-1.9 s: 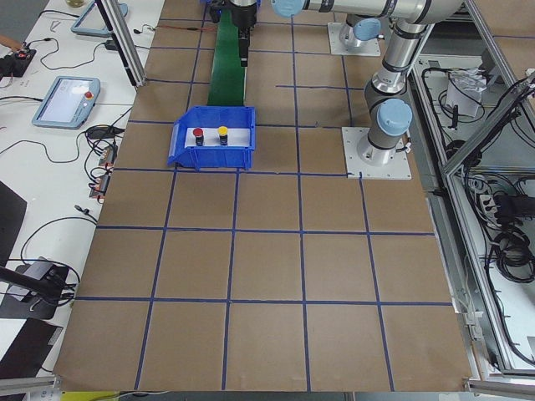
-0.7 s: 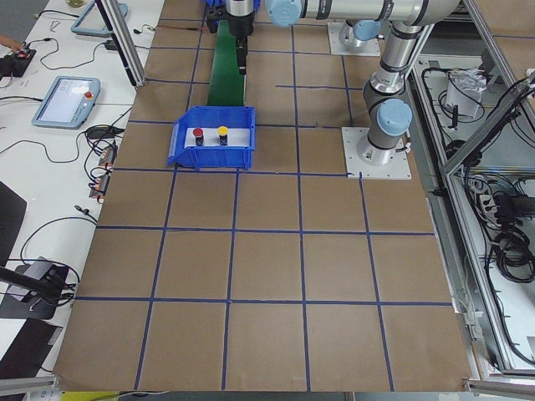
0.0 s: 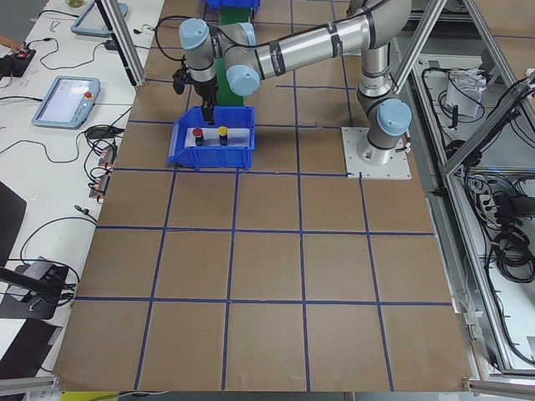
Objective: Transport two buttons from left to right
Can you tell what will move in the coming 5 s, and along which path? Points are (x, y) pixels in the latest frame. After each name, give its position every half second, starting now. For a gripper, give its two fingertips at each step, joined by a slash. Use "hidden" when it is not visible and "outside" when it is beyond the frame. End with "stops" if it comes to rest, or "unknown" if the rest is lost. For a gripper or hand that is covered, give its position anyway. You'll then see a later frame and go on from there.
yellow push button: (223, 135) (223, 135) (223, 135) (223, 135) (223, 135) (219, 128) (211, 107) (213, 92) (218, 84) (222, 88) (225, 90)
robot's left gripper: (213, 124)/(215, 106) (211, 138)/(213, 119) (218, 141)/(219, 124) (221, 142)/(222, 125) (224, 141)/(224, 130) (221, 134)/(221, 126) (210, 110)/(211, 102) (213, 90)/(213, 83) (219, 87)/(219, 81) (223, 92)/(223, 85) (225, 93)/(225, 85)

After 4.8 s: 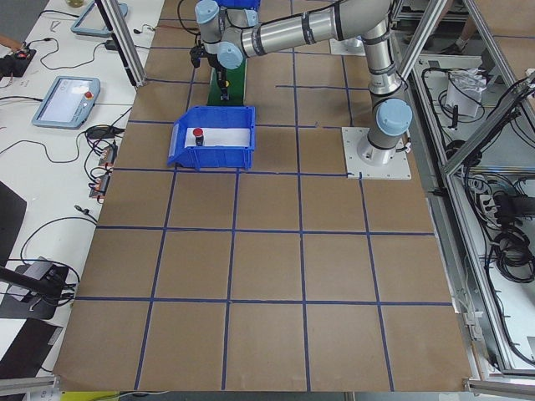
yellow push button: (225, 91) (225, 89) (225, 87) hidden hidden hidden hidden hidden hidden (227, 71) (227, 69)
red push button: (198, 137) (198, 137) (198, 137) (198, 137) (198, 137) (198, 135) (197, 130) (196, 126) (199, 113) (211, 86) (220, 84)
robot's left gripper: (225, 93)/(225, 86) (223, 88)/(223, 74) (208, 102)/(207, 85) (192, 125)/(193, 107) (194, 138)/(196, 120) (199, 146)/(201, 128) (200, 144)/(201, 133) (198, 138)/(199, 131) (201, 114)/(202, 106) (214, 86)/(215, 80) (221, 86)/(221, 80)

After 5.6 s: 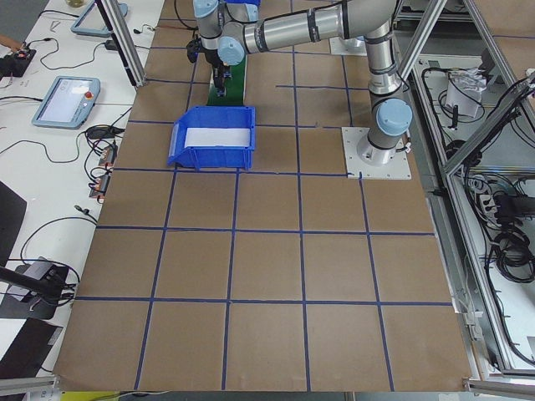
yellow push button: (227, 68) (227, 66) (227, 64) (227, 61) (228, 59) (228, 57) (228, 56) (228, 54) (228, 52) stops
red push button: (220, 87) (220, 87) (220, 88) (220, 88) (220, 86) (220, 84) (221, 82) (221, 80) (221, 78) stops
robot's left gripper: (221, 90)/(222, 84) (220, 95)/(221, 89) (219, 96)/(219, 85) (220, 86)/(220, 71) (227, 83)/(227, 67) (245, 75)/(245, 59) (246, 70)/(246, 54) stops
robot's right gripper: outside outside outside outside outside outside outside (238, 0)/outside (239, 4)/(222, 3) stops

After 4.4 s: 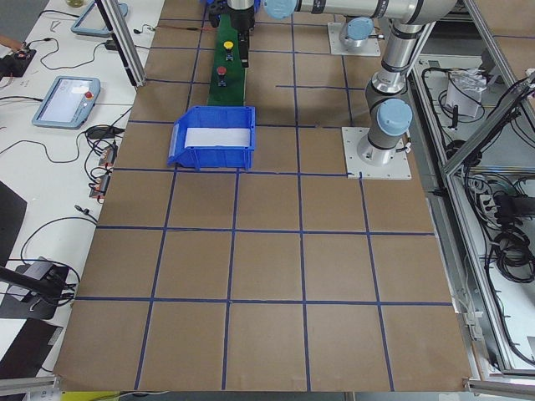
yellow push button: (228, 50) (229, 49) (229, 47) (229, 45) (229, 43) (229, 42) (230, 40) (230, 39) (230, 37) stops
red push button: (222, 76) (222, 74) (222, 72) (222, 70) (222, 68) (222, 67) (222, 65) (223, 63) (223, 61) stops
robot's right gripper: (239, 4)/(221, 3) (239, 5)/(222, 4) (240, 8)/(223, 8) (240, 10)/(223, 10) (242, 12)/(224, 12) (241, 12)/(223, 12) (241, 13)/(223, 12) (241, 13)/(223, 12) (241, 14)/(223, 13) (242, 17)/(224, 16) (245, 22)/(228, 21)

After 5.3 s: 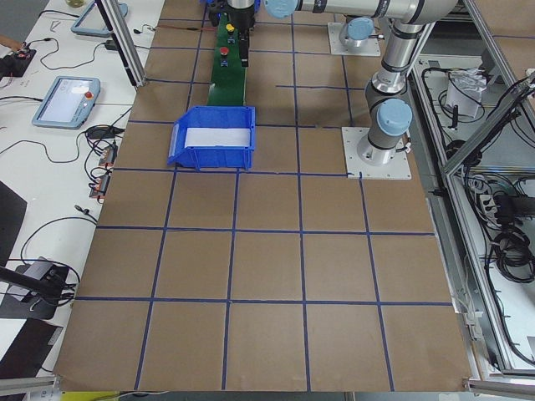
red push button: (224, 57) (224, 55) (224, 53) (225, 51) (225, 50) (225, 48) (225, 46) (225, 45) (226, 43) stops
robot's right gripper: (246, 23)/(229, 22) (246, 23)/(229, 22) (244, 23)/(227, 22) (244, 24)/(227, 23) (244, 25)/(227, 24) (244, 26)/(227, 25) (237, 25)/(229, 25) (226, 5)/(219, 4) outside outside outside

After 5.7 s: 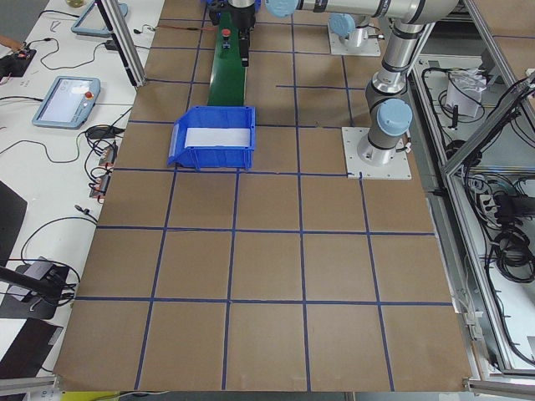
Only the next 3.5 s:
red push button: (226, 38) (226, 37) (227, 35) (227, 34) (227, 32) (227, 30) stops
robot's right gripper: outside outside outside (235, 5)/(217, 5) (235, 11)/(217, 11) (235, 13)/(218, 12) (237, 17)/(219, 16) (237, 17)/(219, 16)

